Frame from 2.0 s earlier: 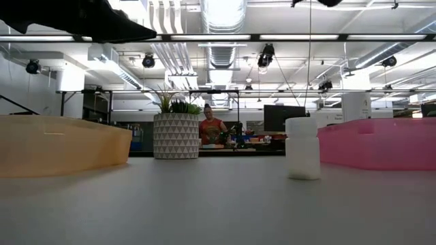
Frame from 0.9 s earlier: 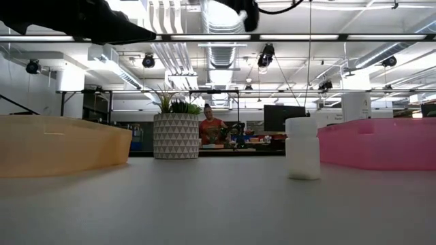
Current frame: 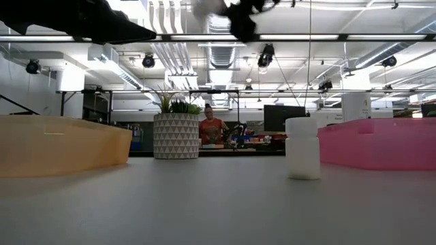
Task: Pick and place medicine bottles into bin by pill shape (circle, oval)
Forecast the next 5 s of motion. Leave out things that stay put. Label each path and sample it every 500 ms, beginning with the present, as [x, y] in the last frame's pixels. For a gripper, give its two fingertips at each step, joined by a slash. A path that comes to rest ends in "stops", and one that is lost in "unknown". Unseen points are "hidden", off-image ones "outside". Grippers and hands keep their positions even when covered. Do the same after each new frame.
small white medicine bottle: [210, 7] hidden hidden hidden hidden [295, 84] [330, 85] [377, 99] [402, 123] hidden hidden
robot's right gripper: outside/[213, 10] outside outside outside outside [267, 67]/[273, 75] [323, 83]/[328, 85] [368, 92]/[377, 93] [395, 121]/[406, 120] [384, 132]/[395, 132] [382, 135]/[394, 136]

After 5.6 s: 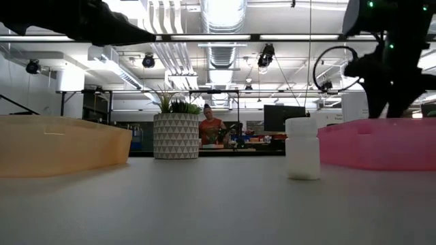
small white medicine bottle: [302, 148] [302, 148] [302, 148] [302, 148] [302, 148] [302, 148] [302, 148] [302, 148] [302, 148] [289, 126] [256, 91]
robot's left gripper: [153, 38]/[149, 37] [153, 37]/[150, 33] [174, 32]/[171, 24] [213, 27]/[213, 19] [251, 33]/[254, 27] [279, 42]/[286, 32] [279, 90]/[287, 84] [291, 114]/[300, 109] [293, 119]/[302, 117] [293, 118]/[299, 116] [252, 74]/[260, 67]
robot's right gripper: [371, 120]/[386, 122] [330, 82]/[339, 90] [302, 19]/[304, 28] outside/[290, 5] outside/[308, 7] [331, 1]/[326, 10] outside/[327, 2] outside/[326, 5] outside/[325, 7] outside/[325, 7] [328, 4]/[324, 11]

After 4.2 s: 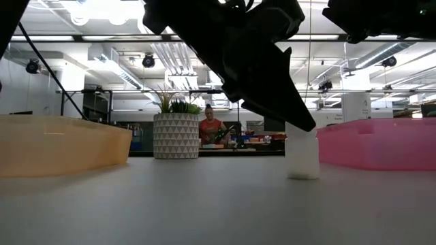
small white medicine bottle: [302, 148] [280, 110] [227, 83] [155, 71] [92, 98] [68, 126] hidden hidden hidden hidden hidden
robot's left gripper: [293, 119]/[300, 117] [283, 99]/[290, 97] [233, 55]/[240, 47] [147, 64]/[155, 61] [92, 83]/[98, 84] [73, 116]/[80, 117] [83, 120]/[90, 121] [82, 128]/[89, 129] [77, 129]/[88, 131] [71, 107]/[80, 106] [147, 42]/[147, 32]
robot's right gripper: outside/[325, 7] outside/[325, 8] [328, 4]/[324, 12] [328, 6]/[324, 13] [327, 6]/[324, 13] [327, 6]/[324, 13] [327, 6]/[324, 13] [327, 6]/[324, 13] [327, 6]/[324, 13] [327, 7]/[323, 14] [325, 11]/[322, 18]

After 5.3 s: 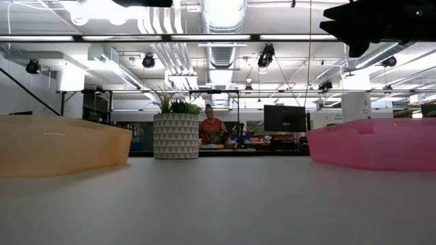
amber pill bottle: hidden hidden hidden hidden hidden hidden hidden hidden [323, 72] [229, 53] [191, 54]
robot's left gripper: [169, 3]/outside [169, 4]/[163, 3] [166, 12]/[163, 15] [165, 15]/[162, 17] [165, 16]/[161, 19] [164, 19]/[160, 22] [163, 23]/[159, 27] [163, 23]/[159, 26] [164, 22]/[161, 22] [164, 25]/[163, 23] [176, 46]/[176, 46]
robot's right gripper: [326, 10]/[322, 20] outside/[318, 10] [342, 7]/[341, 33] outside outside outside outside outside [320, 59]/[329, 77] [230, 29]/[237, 45] [194, 40]/[204, 53]

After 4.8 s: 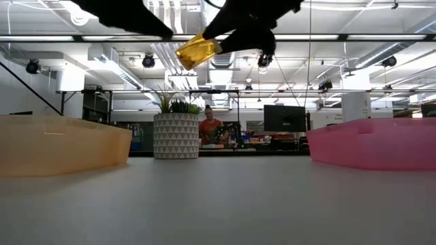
amber pill bottle: [198, 50] [181, 60] [183, 55] [184, 53] [192, 28] [200, 3] [200, 2] [201, 1] [202, 0] [202, 3] [212, 36]
robot's left gripper: [169, 34]/[169, 33] [179, 58]/[180, 61] [175, 68]/[176, 71] [175, 67]/[176, 70] [178, 62]/[179, 64] [198, 12]/[197, 5] [201, 5]/outside [201, 5]/outside [201, 6]/outside [201, 10]/outside [195, 0]/outside
robot's right gripper: [206, 37]/[215, 50] [188, 48]/[198, 58] [190, 43]/[200, 54] [189, 44]/[201, 56] [211, 24]/[221, 42] outside/[227, 9] outside outside outside outside [208, 37]/[211, 47]

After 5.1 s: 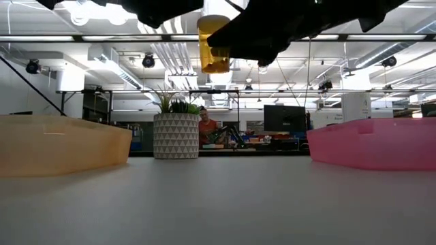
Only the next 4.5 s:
amber pill bottle: [214, 44] [214, 45] [214, 45] [211, 48] [199, 65] [157, 71] [116, 62] [86, 60] [66, 73] [60, 82]
robot's left gripper: [199, 3]/outside [213, 24]/[211, 9] [215, 28]/[214, 18] [215, 29]/[215, 20] [210, 39]/[212, 32] [150, 44]/[155, 37] [121, 43]/[122, 37] [99, 45]/[93, 35] [77, 55]/[65, 45] [85, 80]/[75, 74]
robot's right gripper: [207, 42]/[210, 51] [207, 43]/[210, 52] [207, 43]/[210, 52] [207, 43]/[210, 52] [237, 41]/[236, 51] [256, 29]/[253, 35] [256, 44]/[252, 50] [264, 52]/[260, 59] [264, 47]/[260, 55] [261, 39]/[257, 48]

